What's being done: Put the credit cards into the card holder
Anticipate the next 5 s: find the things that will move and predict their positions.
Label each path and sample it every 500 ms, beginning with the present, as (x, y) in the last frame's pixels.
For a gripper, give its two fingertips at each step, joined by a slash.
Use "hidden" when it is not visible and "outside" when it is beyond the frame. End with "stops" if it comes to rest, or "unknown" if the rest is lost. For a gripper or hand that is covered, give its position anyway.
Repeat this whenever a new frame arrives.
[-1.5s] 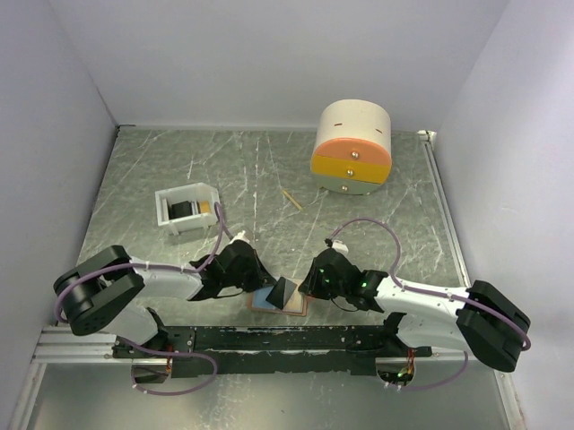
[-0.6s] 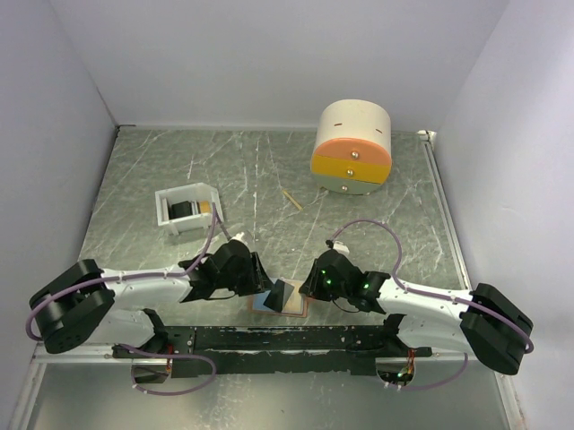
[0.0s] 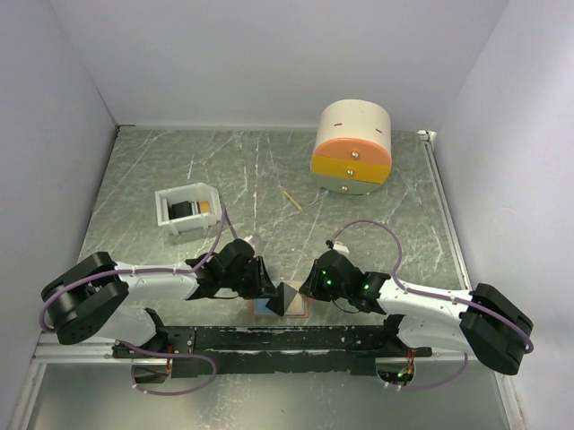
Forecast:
black credit card: (282, 298) (285, 302) (288, 306) (289, 307) (287, 305) (286, 303) (288, 299) (293, 295) (297, 291) (295, 288) (291, 285)
brown card holder with blue pocket: (279, 299) (281, 305) (283, 311) (283, 313) (284, 312) (284, 310) (287, 307) (291, 303) (294, 300) (294, 296) (286, 291)
robot's left gripper: (271, 295)/(278, 293) (277, 299)/(277, 299) (279, 302)/(282, 301) (278, 301)/(278, 301) (276, 294)/(276, 294) (277, 293)/(277, 293) (277, 277)/(277, 277) (281, 295)/(285, 294) (287, 318)/(293, 319) (277, 297)/(281, 297) (271, 282)/(279, 282)
robot's right gripper: (300, 290)/(305, 291) (300, 290)/(305, 291) (299, 290)/(304, 291) (303, 290)/(308, 290) (303, 284)/(317, 282) (312, 289)/(321, 288) (318, 280)/(319, 280) (322, 275)/(323, 276) (323, 275)/(325, 275) (324, 278)/(326, 280) (314, 272)/(328, 276)

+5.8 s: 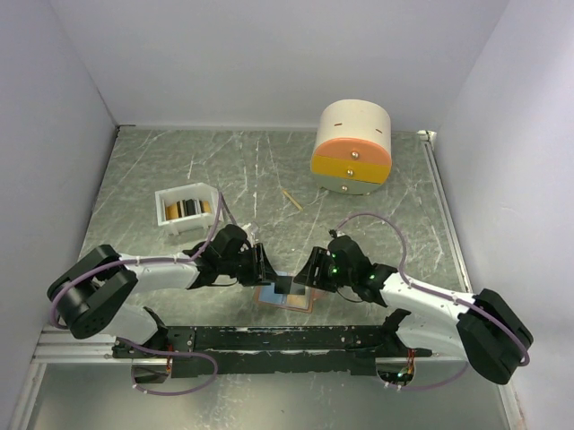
black credit card: (290, 285) (289, 285) (289, 285) (283, 281) (283, 286) (275, 271) (277, 266) (281, 281) (280, 275) (278, 267) (275, 260)
robot's left gripper: (270, 282)/(279, 279) (271, 286)/(280, 282) (277, 286)/(278, 285) (273, 280)/(273, 280) (272, 286)/(272, 286) (266, 272)/(266, 272) (268, 264)/(268, 264) (269, 279)/(269, 279) (263, 271)/(269, 275) (253, 254)/(260, 254) (266, 251)/(266, 251)
robot's right gripper: (295, 279)/(308, 283) (293, 279)/(304, 283) (293, 279)/(304, 283) (297, 280)/(308, 283) (296, 270)/(308, 270) (290, 266)/(301, 264) (280, 262)/(287, 256) (279, 273)/(284, 267) (278, 276)/(278, 275) (279, 258)/(280, 258) (284, 249)/(284, 249)

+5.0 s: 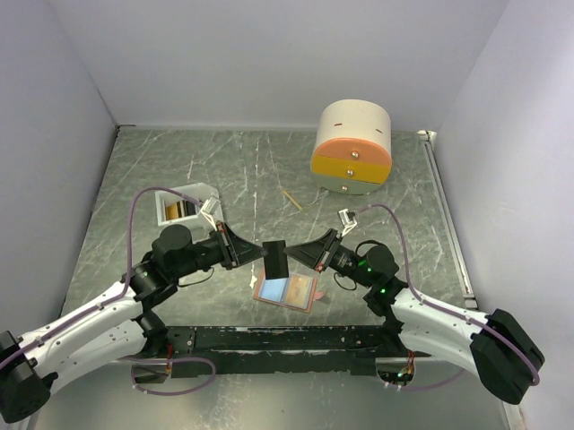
black credit card: (275, 260) (274, 269) (273, 278) (276, 284) (279, 289) stops
robot's left gripper: (266, 250)/(266, 250) (267, 252)/(267, 252) (269, 267)/(269, 267) (275, 274)/(275, 274) stops
robot's right gripper: (284, 249)/(284, 249) (289, 257)/(294, 259) (303, 280)/(312, 283) (309, 289)/(315, 290) stops

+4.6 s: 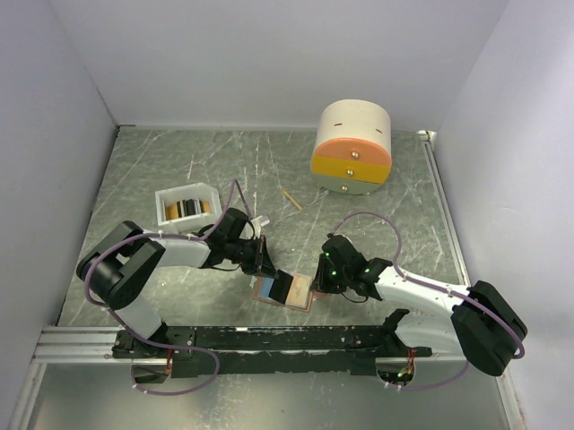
robot's right gripper: (312, 287)/(315, 288) (312, 287)/(316, 288) (312, 287)/(316, 288) (313, 286)/(315, 286) (312, 275)/(316, 275) (307, 275)/(312, 276) (308, 282)/(311, 282) stops

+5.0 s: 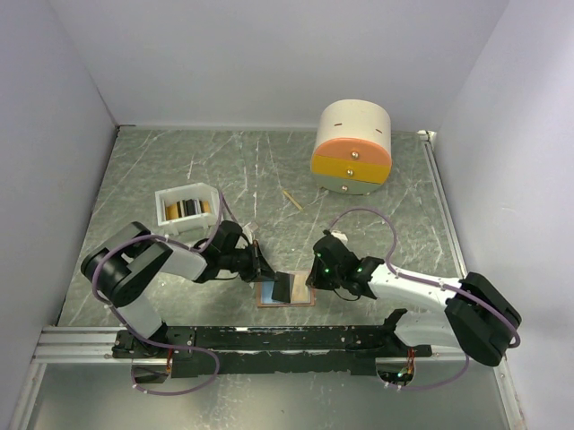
black credit card: (283, 287) (284, 287) (286, 287) (287, 288) (290, 288) (295, 288) stops
robot's left gripper: (278, 279)/(278, 279) (278, 276)/(278, 276) (280, 279)/(280, 279) (276, 276)/(283, 273) (280, 285)/(281, 285) (287, 287)/(287, 287) (286, 281)/(291, 279) (244, 220)/(253, 218) (186, 206)/(199, 204) (186, 200)/(203, 199) (167, 199)/(184, 199)

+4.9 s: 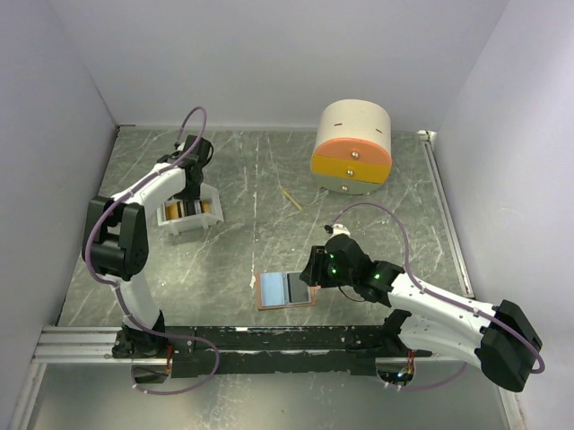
robot's left gripper: (169, 199)/(186, 199) (156, 197)/(175, 198) (152, 206)/(171, 208) (152, 209)/(167, 211) (153, 204)/(164, 205) (156, 202)/(163, 203) (158, 200)/(162, 201) (167, 197)/(167, 197) (176, 183)/(176, 183) (230, 201)/(230, 201) (250, 228)/(250, 228)
robot's right gripper: (301, 276)/(312, 276) (301, 276)/(312, 276) (302, 275)/(313, 275) (303, 275)/(314, 274) (303, 275)/(314, 274) (303, 274)/(314, 274) (303, 275)/(314, 274) (303, 275)/(314, 275) (303, 274)/(314, 274) (290, 253)/(298, 253) (271, 243)/(277, 245)

